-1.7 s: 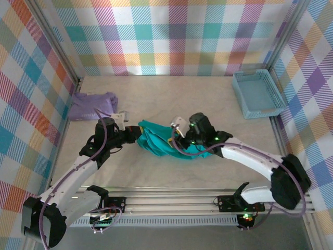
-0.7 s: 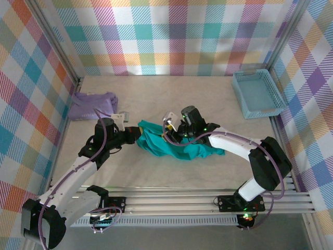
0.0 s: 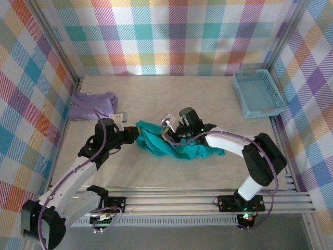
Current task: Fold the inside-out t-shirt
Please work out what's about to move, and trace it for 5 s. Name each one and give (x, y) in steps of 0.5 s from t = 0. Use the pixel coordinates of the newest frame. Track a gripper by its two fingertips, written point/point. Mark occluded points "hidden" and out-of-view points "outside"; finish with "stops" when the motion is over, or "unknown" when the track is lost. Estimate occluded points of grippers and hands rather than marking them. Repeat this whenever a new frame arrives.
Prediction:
robot's left gripper: (138, 129)/(138, 129) (126, 124)/(133, 122) (150, 136)/(157, 137) (156, 129)/(162, 131) (165, 129)/(165, 129) (166, 130)/(166, 130) (165, 130)/(165, 130) (154, 130)/(160, 131) (150, 135)/(157, 137) (158, 138)/(162, 139) (162, 135)/(162, 135)
robot's right gripper: (163, 135)/(163, 134) (162, 127)/(162, 127) (164, 121)/(164, 121) (167, 122)/(167, 122) (175, 119)/(177, 119) (176, 135)/(180, 129) (172, 133)/(172, 133) (168, 133)/(168, 133) (167, 133)/(167, 132) (168, 133)/(168, 133) (170, 133)/(170, 133)

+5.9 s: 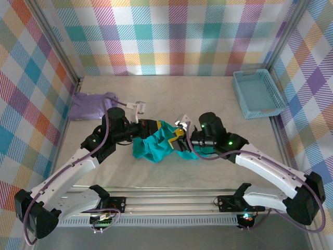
robot's left gripper: (160, 123)/(160, 123) (159, 124)/(159, 124) (151, 120)/(152, 120) (152, 123)/(152, 123) (150, 122)/(150, 122) (159, 120)/(159, 120) stops
robot's right gripper: (169, 141)/(173, 135) (165, 138)/(167, 136) (170, 138)/(170, 138) (172, 134)/(172, 134) (181, 131)/(182, 131) (175, 136)/(179, 133) (173, 132)/(179, 125) (169, 130)/(175, 123) (173, 121)/(178, 116) (178, 120)/(178, 120) (181, 121)/(181, 121)

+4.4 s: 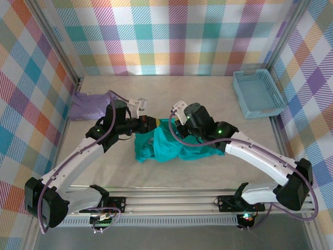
robot's left gripper: (159, 123)/(159, 123) (158, 122)/(158, 122) (162, 123)/(162, 123) (162, 123)/(162, 123) (151, 122)/(153, 122) (145, 130)/(150, 129) (156, 129)/(160, 128) (155, 134)/(160, 131) (159, 132)/(162, 130) (161, 129)/(161, 129) (158, 126)/(158, 126)
robot's right gripper: (178, 119)/(178, 119) (179, 120)/(179, 120) (180, 130)/(185, 125) (175, 132)/(177, 127) (167, 122)/(167, 122) (163, 119)/(164, 119) (165, 121)/(165, 121) (165, 119)/(165, 119) (165, 121)/(165, 121) (171, 123)/(171, 123) (174, 125)/(174, 125)

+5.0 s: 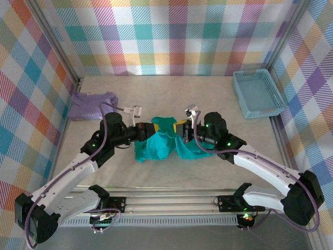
teal t-shirt: (176, 140) (176, 143) (176, 143) (176, 143) (176, 144) (177, 145) (178, 145) stops
robot's left gripper: (158, 127)/(158, 127) (152, 140)/(152, 140) (144, 142)/(151, 142) (153, 139)/(155, 139) (147, 138)/(147, 138) (146, 149)/(147, 149) (161, 158)/(161, 158) (174, 163)/(177, 166) (173, 158)/(178, 160) (178, 159)/(185, 163) (183, 160)/(183, 160)
robot's right gripper: (174, 125)/(174, 125) (174, 125)/(175, 124) (175, 124)/(175, 124) (175, 124)/(176, 124) (172, 127)/(173, 126) (171, 128)/(172, 127) (183, 132)/(183, 132) (195, 145)/(196, 145) (198, 144)/(198, 144) (202, 152)/(208, 150) (195, 165)/(202, 165)

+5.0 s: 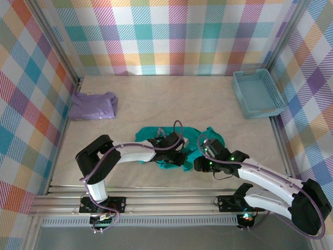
teal t-shirt: (180, 146) (180, 145) (180, 145) (180, 145) (179, 147) (179, 149) (179, 149) (175, 130) (179, 135) stops
robot's left gripper: (183, 160)/(183, 160) (184, 157)/(184, 157) (180, 150)/(180, 150) (183, 151)/(183, 151) (183, 160)/(188, 162) (137, 135)/(148, 131) (147, 139)/(148, 139) (162, 113)/(163, 113) (155, 140)/(165, 143) (149, 141)/(160, 140) (162, 141)/(173, 143)
robot's right gripper: (195, 165)/(202, 165) (188, 164)/(194, 166) (193, 160)/(193, 160) (196, 157)/(198, 157) (202, 140)/(210, 139) (178, 128)/(189, 125) (176, 127)/(177, 127) (198, 103)/(199, 102) (191, 140)/(199, 137) (176, 146)/(177, 145) (183, 134)/(183, 133)

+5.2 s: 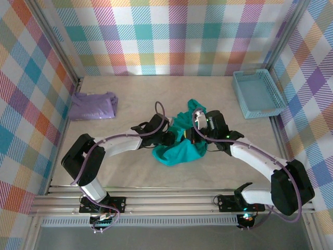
robot's left gripper: (171, 138)/(173, 139) (166, 127)/(166, 127) (167, 128)/(167, 128) (167, 129)/(167, 129) (154, 121)/(154, 121) (157, 136)/(163, 138) (166, 137)/(170, 139) (169, 133)/(169, 133) (172, 135)/(172, 135) stops
robot's right gripper: (185, 133)/(185, 133) (188, 129)/(189, 129) (183, 133)/(189, 129) (172, 141)/(179, 133) (171, 137)/(172, 137) (174, 133)/(174, 132) (175, 132)/(175, 132) (183, 131)/(183, 131) (188, 132)/(193, 129) (176, 144)/(179, 139) (176, 136)/(179, 132)

